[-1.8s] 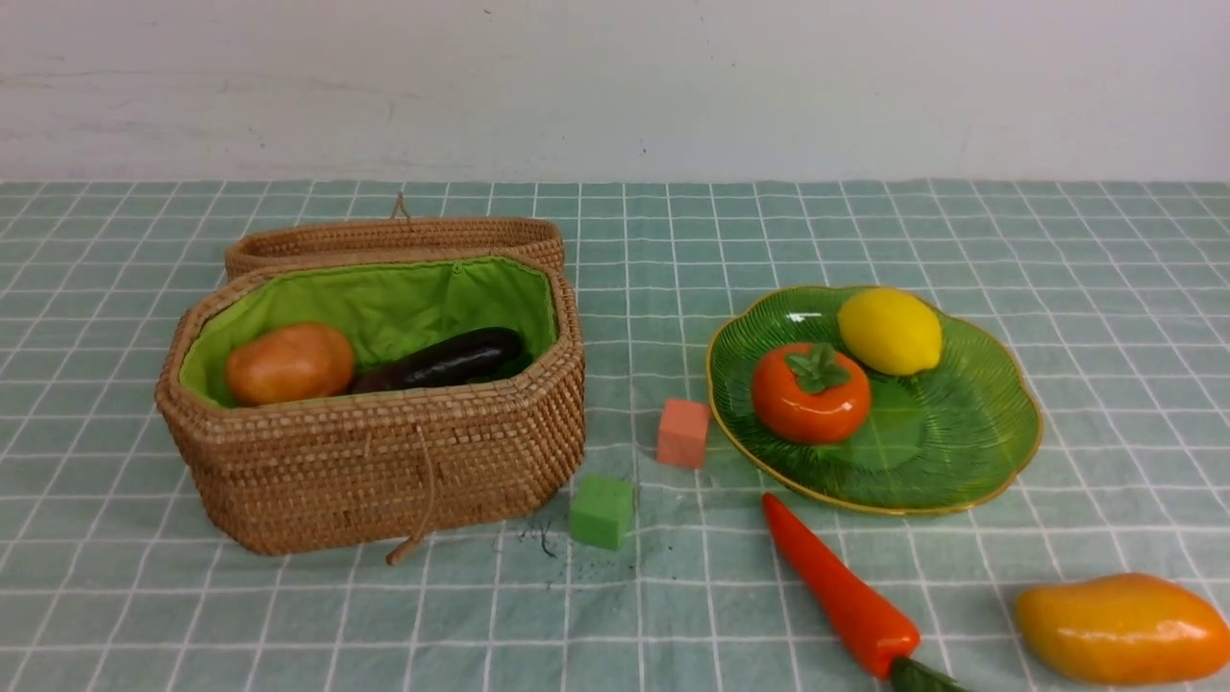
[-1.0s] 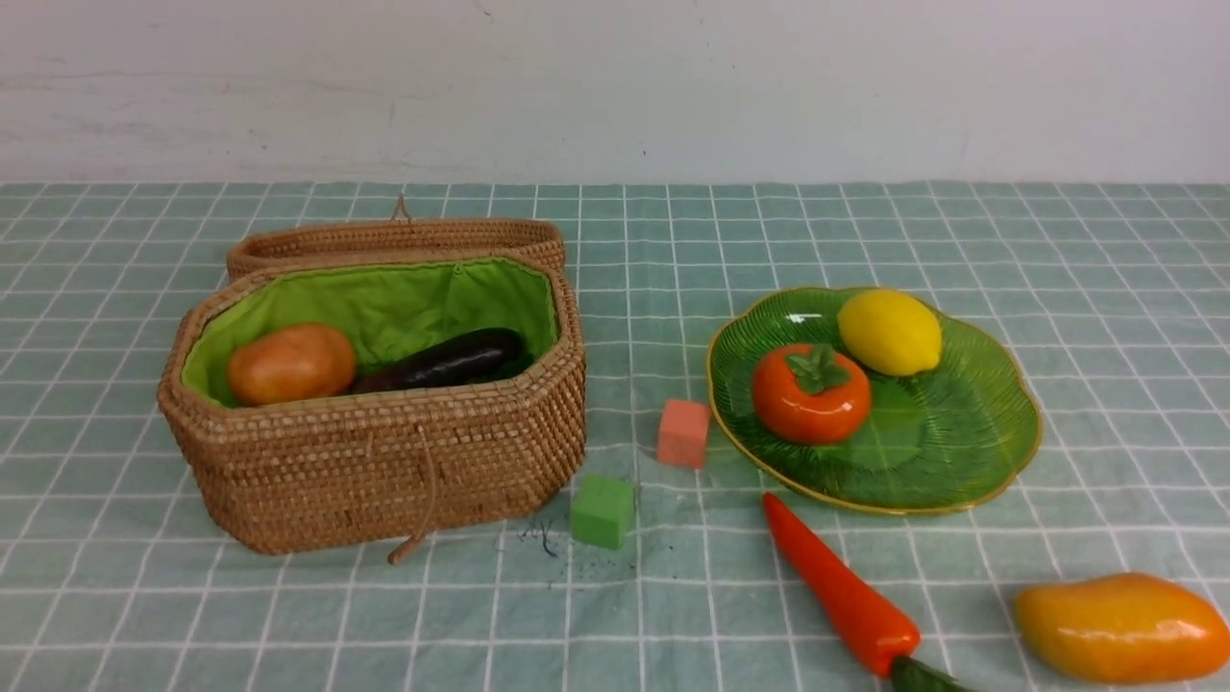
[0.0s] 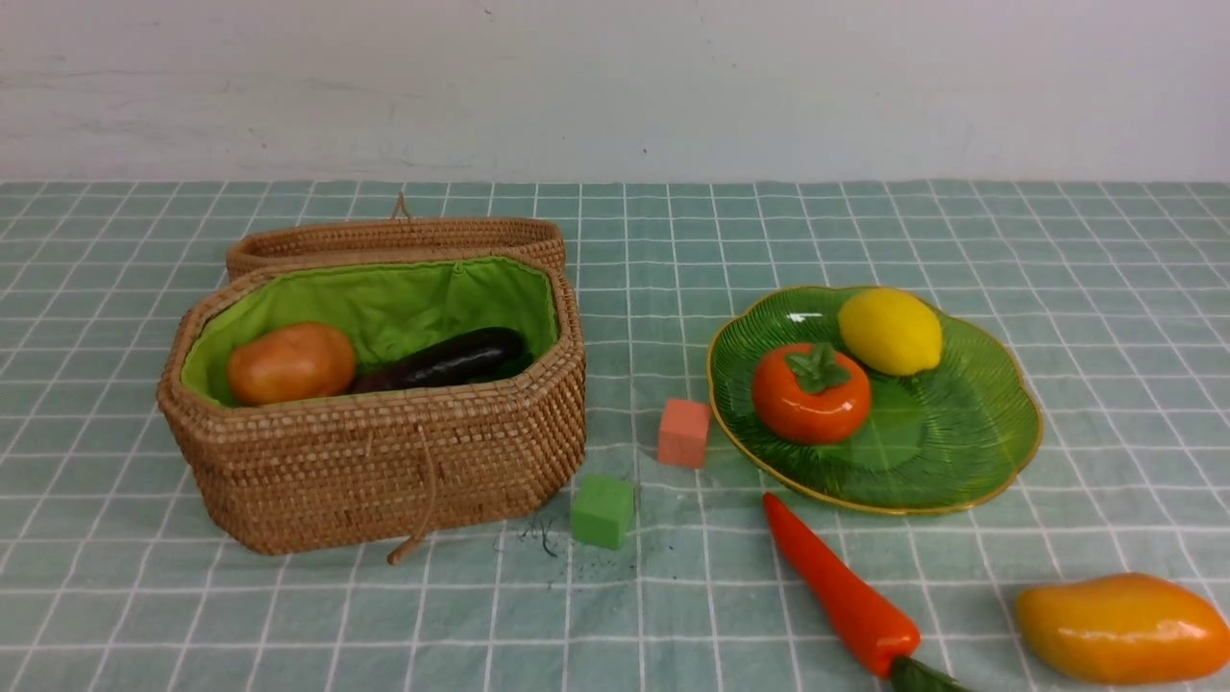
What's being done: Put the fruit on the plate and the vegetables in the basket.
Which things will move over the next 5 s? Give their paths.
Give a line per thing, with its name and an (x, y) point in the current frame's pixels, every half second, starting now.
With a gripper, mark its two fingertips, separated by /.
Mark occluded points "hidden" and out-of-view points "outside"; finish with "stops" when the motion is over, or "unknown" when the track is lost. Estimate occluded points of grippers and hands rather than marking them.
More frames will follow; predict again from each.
orange-yellow mango: (1122, 629) (1122, 629) (1122, 629) (1122, 629) (1122, 629) (1122, 629) (1119, 625) (1110, 615) (1109, 572) (1098, 512) (1036, 480)
robot's right gripper: outside outside outside outside outside (1174, 437)/(1227, 458) (1174, 461)/outside (1112, 549)/(1175, 650) (1110, 606)/(1186, 684) (1027, 386)/(1097, 436) (916, 310)/(978, 343)

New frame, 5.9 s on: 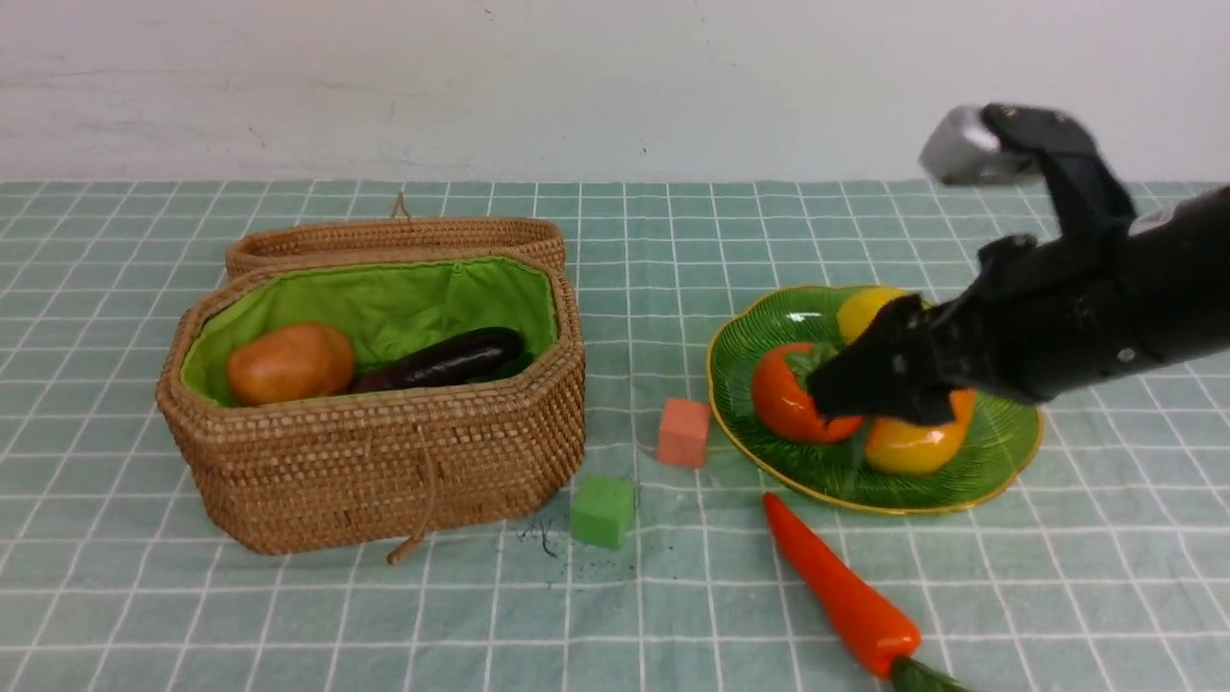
orange carrot with green leaves: (853, 598) (847, 601) (739, 542) (410, 266) (406, 316) (404, 346) stops
robot's right gripper: (805, 425)/(880, 402) (825, 645)/(896, 616) (746, 647)/(791, 624) (351, 273)/(396, 231) (370, 316)/(443, 247) (671, 189)/(694, 170) (952, 259)/(952, 259) (963, 282)/(965, 282) outside outside outside

